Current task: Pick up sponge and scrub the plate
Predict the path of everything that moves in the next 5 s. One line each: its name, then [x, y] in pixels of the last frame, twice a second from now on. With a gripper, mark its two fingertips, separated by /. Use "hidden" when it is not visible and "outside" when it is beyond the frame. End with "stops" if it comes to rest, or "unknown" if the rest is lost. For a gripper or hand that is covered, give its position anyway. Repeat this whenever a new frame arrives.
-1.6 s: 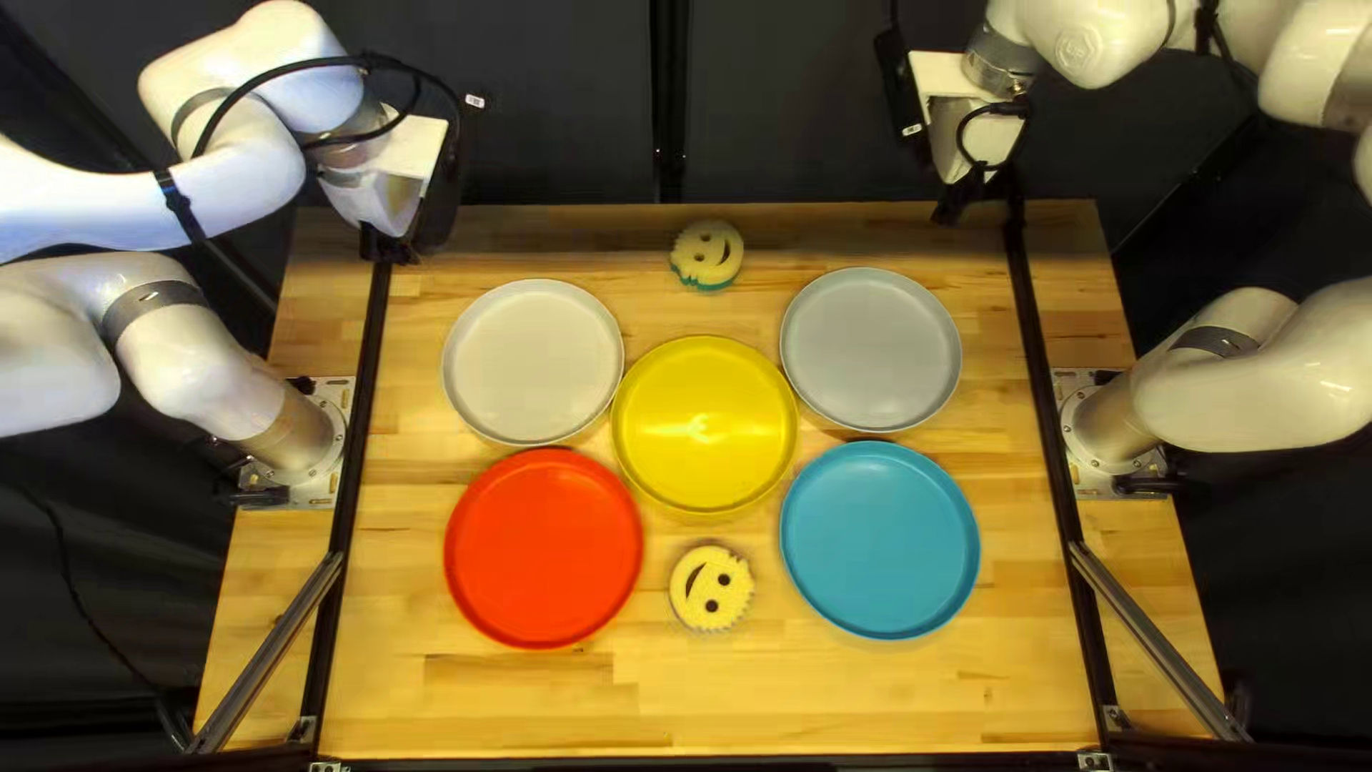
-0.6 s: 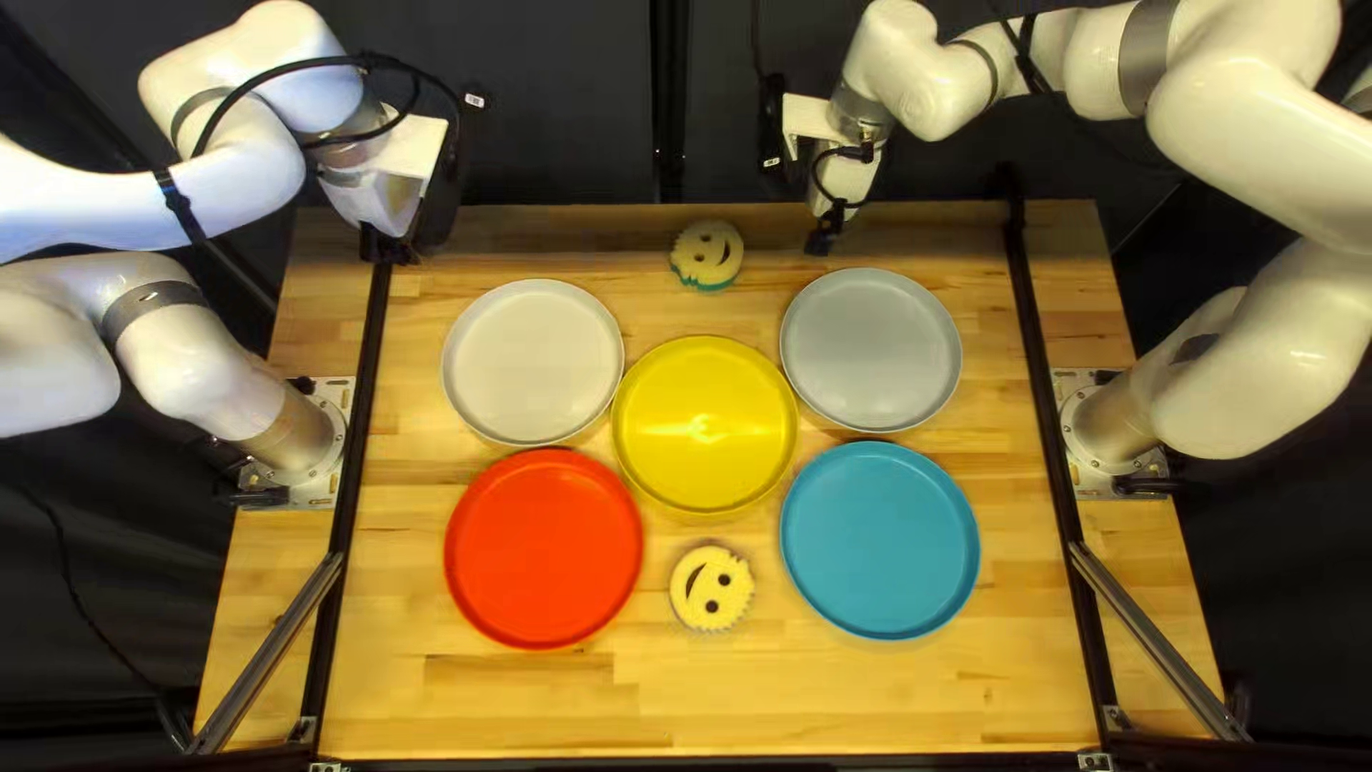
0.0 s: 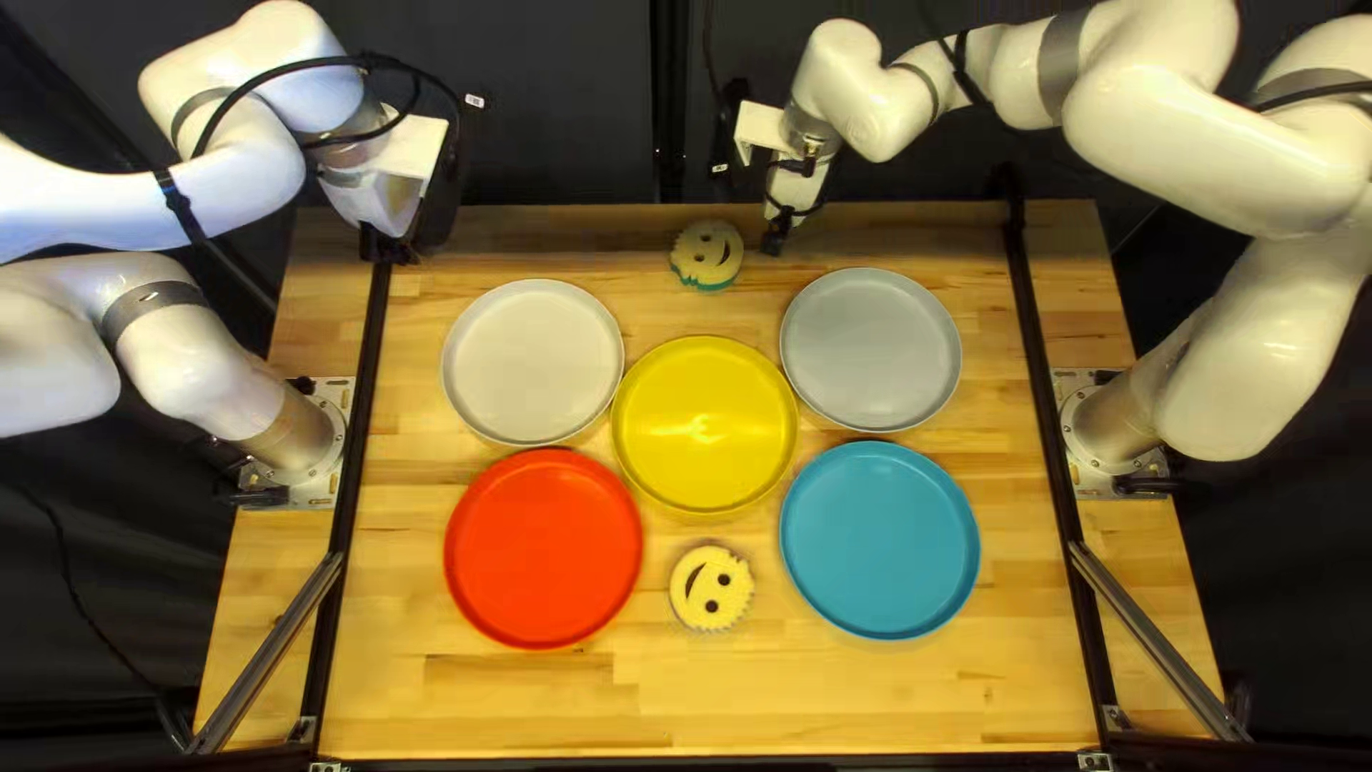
yellow and teal smiley sponge: [705, 255] [705, 255] [705, 255] [708, 253] [724, 253] [774, 273] [806, 292] [835, 314] [848, 341] [847, 348] [835, 322]
robot's right gripper: [773, 248]/[780, 198] [735, 236]/[746, 189] [719, 236]/[729, 191] [719, 223]/[719, 223] [731, 221]/[731, 221] [787, 244]/[787, 244] [834, 273]/[834, 273] [839, 279]/[839, 279] [853, 313]/[853, 313] [855, 328]/[855, 328] [840, 290]/[840, 290]

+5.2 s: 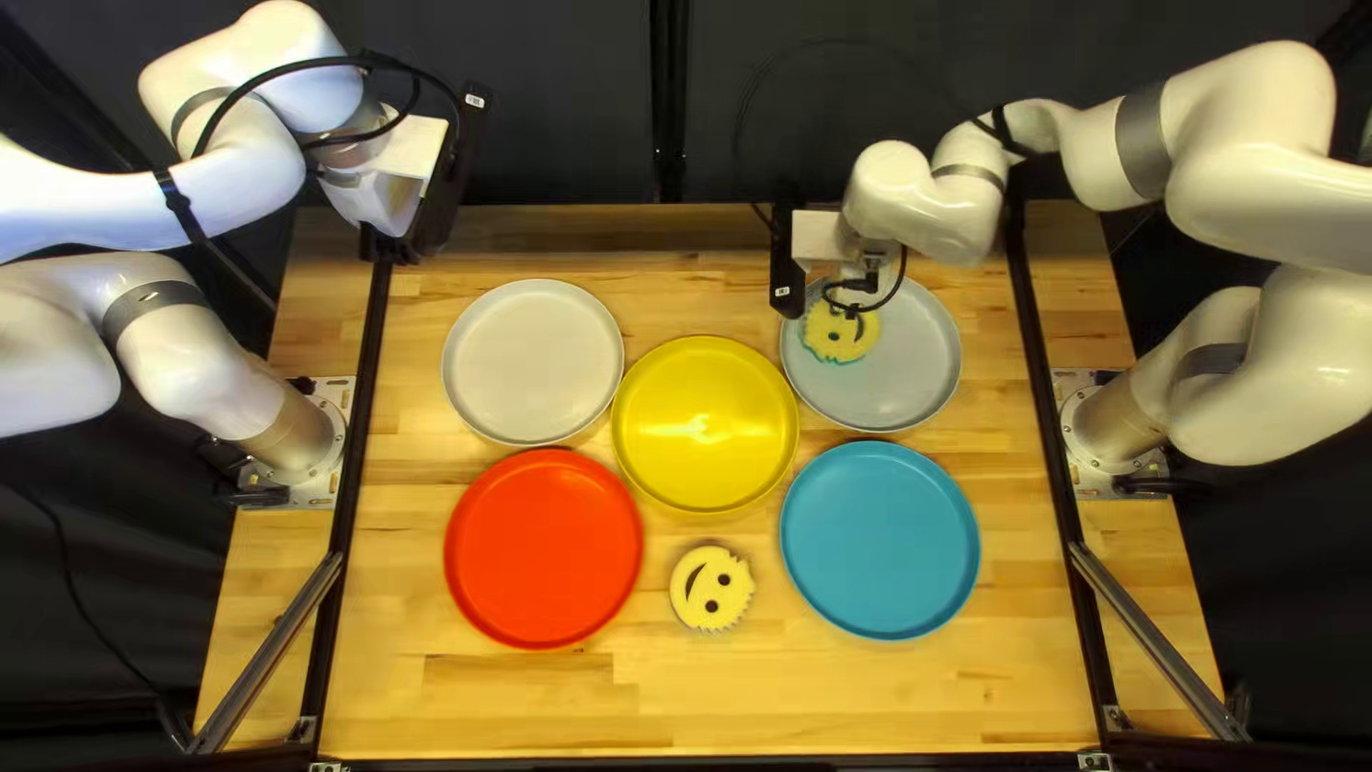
yellow and teal smiley sponge: [840, 328] [869, 363] [868, 339] [879, 340] [896, 358] [895, 337] [894, 318] [910, 343] [907, 340] [886, 313] [878, 315]
robot's right gripper: [846, 299]/[846, 299] [876, 333]/[876, 333] [874, 311]/[874, 311] [876, 289]/[876, 289] [900, 329]/[900, 329] [896, 309]/[896, 309] [893, 282]/[893, 282] [910, 314]/[910, 314] [909, 319]/[909, 319] [882, 280]/[882, 280] [896, 304]/[896, 304]

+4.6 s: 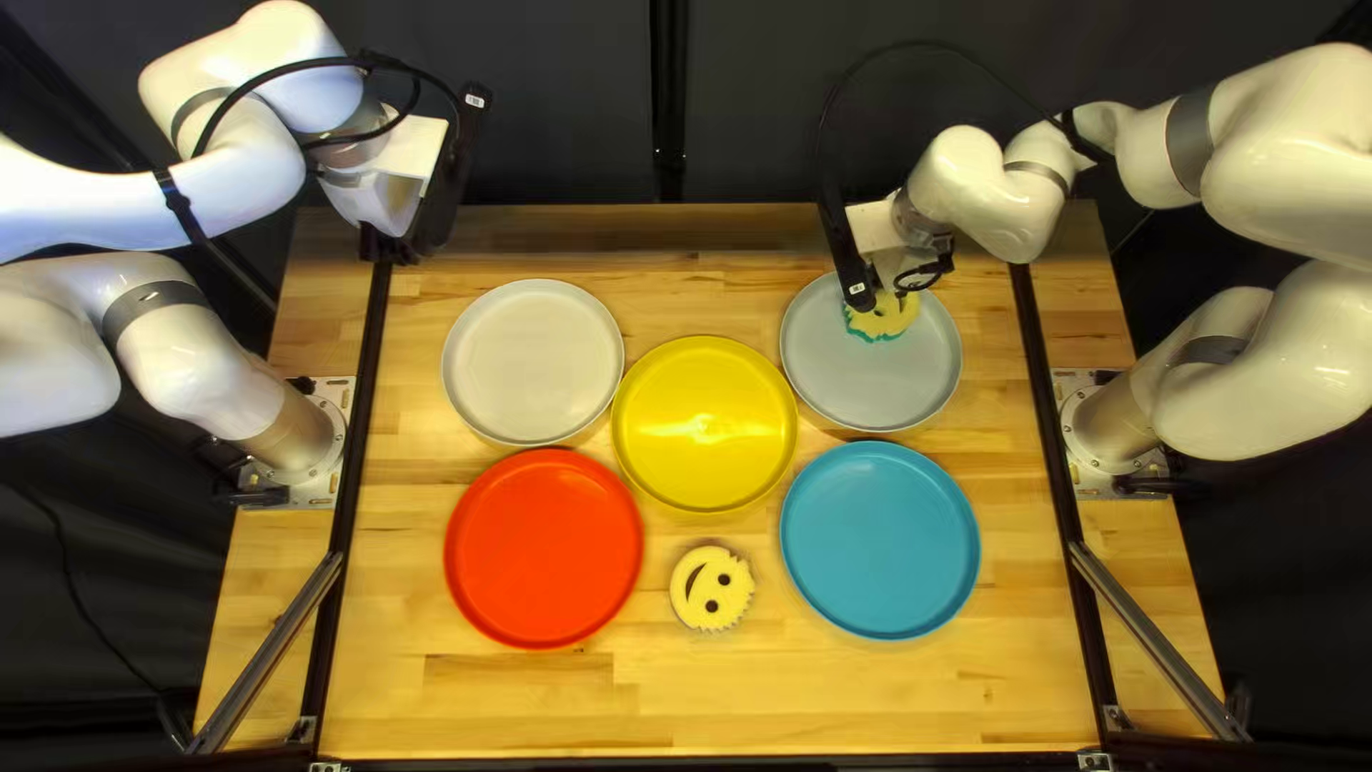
yellow and teal smiley sponge: [881, 307] [878, 317] [874, 327] [866, 323] [869, 342] [868, 363] [855, 328] [844, 329] [837, 351] [845, 316] [851, 343]
robot's right gripper: [880, 278]/[880, 278] [900, 313]/[900, 313] [886, 324]/[886, 324] [867, 285]/[867, 285] [872, 312]/[872, 312] [870, 337]/[870, 337] [854, 293]/[854, 293] [844, 304]/[844, 304] [837, 323]/[837, 323] [845, 286]/[845, 286] [852, 312]/[852, 312]

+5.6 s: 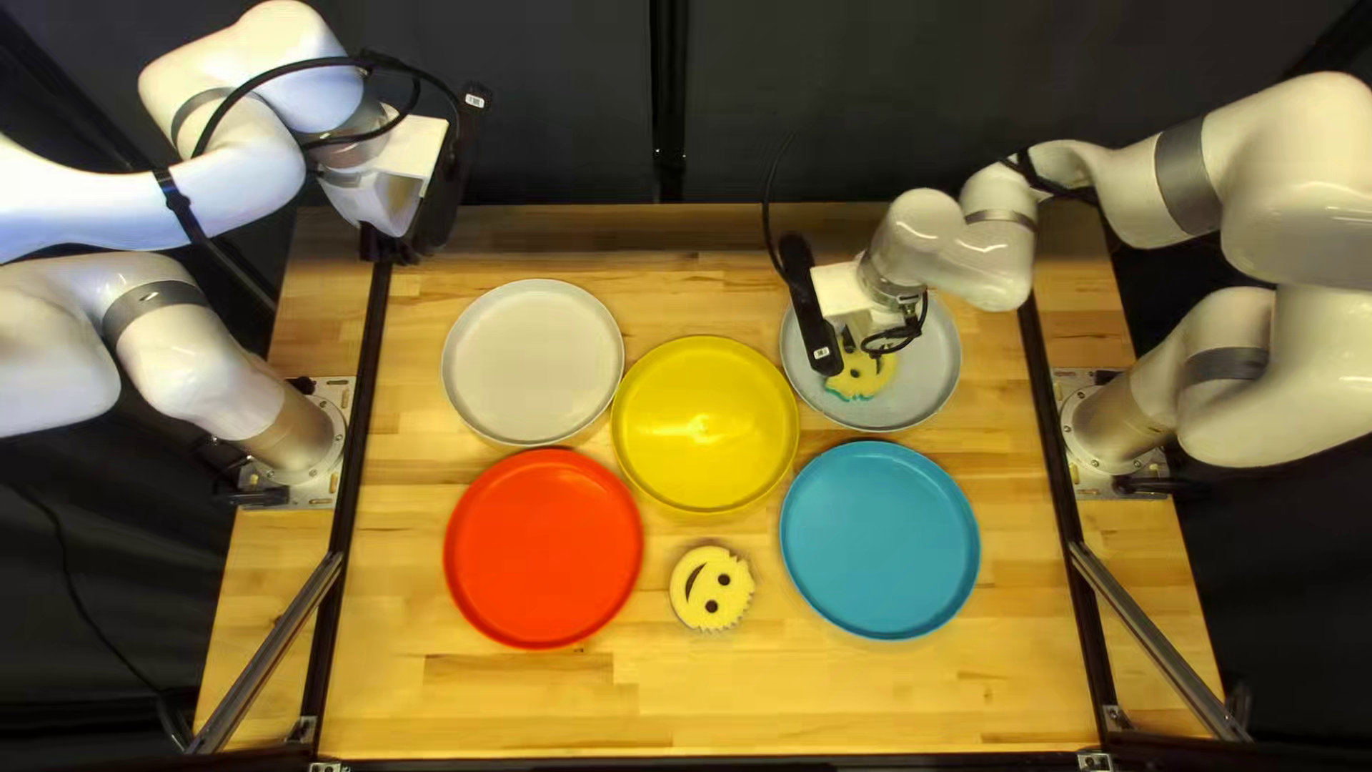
yellow and teal smiley sponge: [857, 365] [860, 315] [868, 349] [878, 360] [887, 354] [896, 347] [904, 350] [890, 320] [903, 336] [898, 357] [892, 368]
robot's right gripper: [857, 335]/[857, 335] [861, 283]/[861, 283] [867, 317]/[867, 317] [879, 332]/[879, 332] [873, 285]/[873, 285] [893, 305]/[893, 305] [906, 326]/[906, 326] [884, 283]/[884, 283] [901, 307]/[901, 307] [899, 319]/[899, 319] [892, 338]/[892, 338]

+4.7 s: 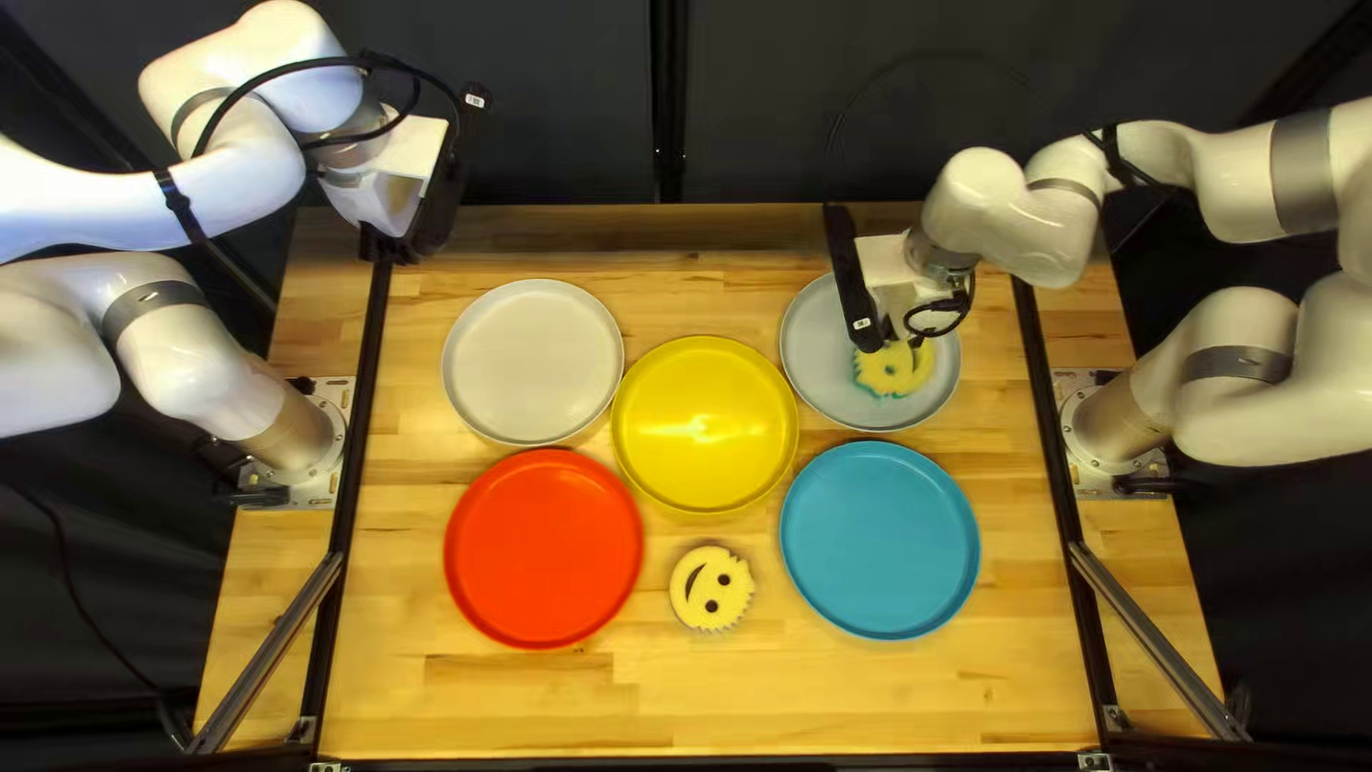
yellow and teal smiley sponge: [892, 362] [892, 372] [897, 421] [892, 472] [890, 493] [913, 508] [915, 506] [900, 494] [911, 508] [909, 533] [879, 497]
robot's right gripper: [895, 329]/[895, 329] [892, 338]/[892, 338] [898, 378]/[898, 378] [885, 446]/[885, 446] [879, 455]/[879, 455] [897, 476]/[897, 476] [915, 486]/[915, 486] [879, 456]/[879, 456] [900, 482]/[900, 482] [909, 502]/[909, 502] [868, 466]/[868, 466]

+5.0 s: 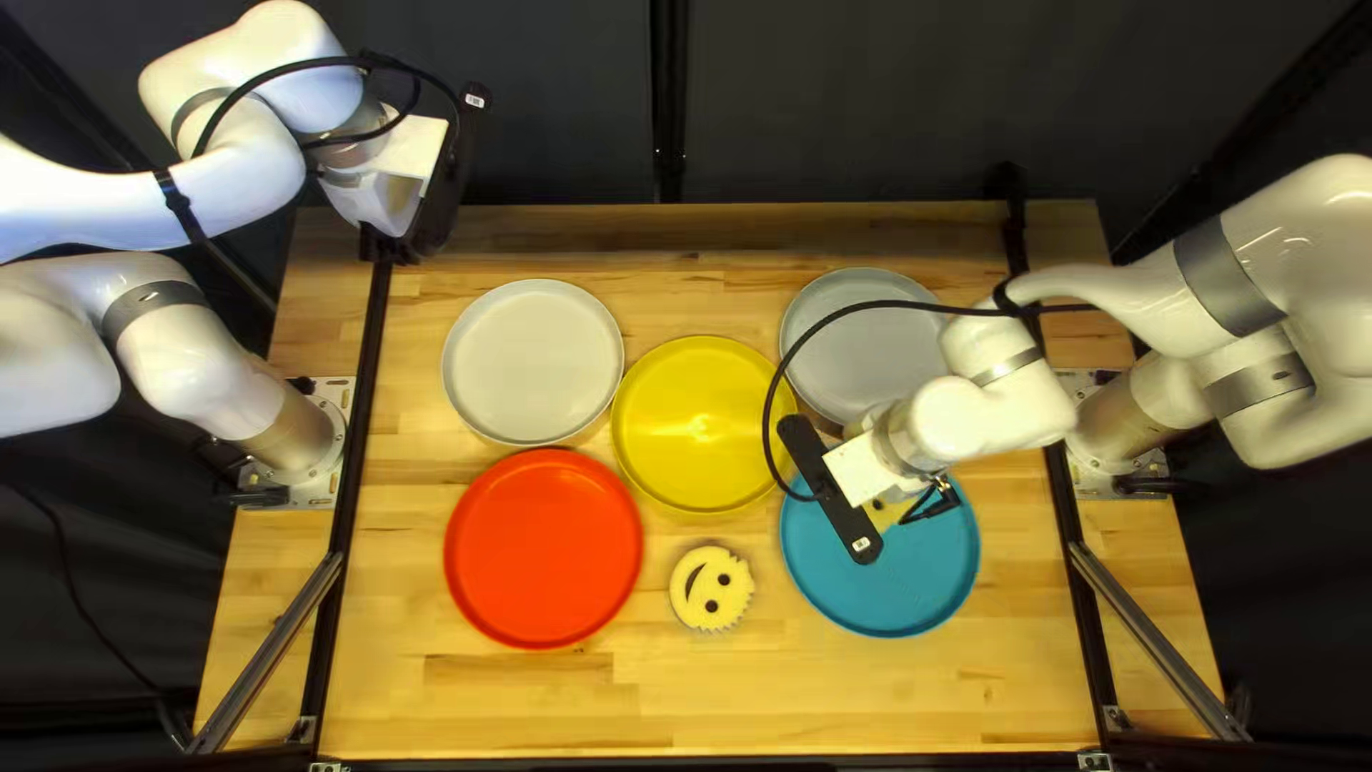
yellow and teal smiley sponge: [879, 497] [902, 532] [911, 559] [875, 534] [863, 539] [862, 544] [862, 543] [861, 537] [859, 525] [858, 514] [873, 543]
robot's right gripper: [866, 464]/[866, 464] [875, 483]/[875, 483] [904, 529]/[904, 529] [863, 499]/[863, 499] [840, 492]/[840, 492] [845, 528]/[845, 528] [833, 488]/[833, 488] [857, 530]/[857, 530] [856, 514]/[856, 514] [846, 476]/[846, 476] [862, 537]/[862, 537]

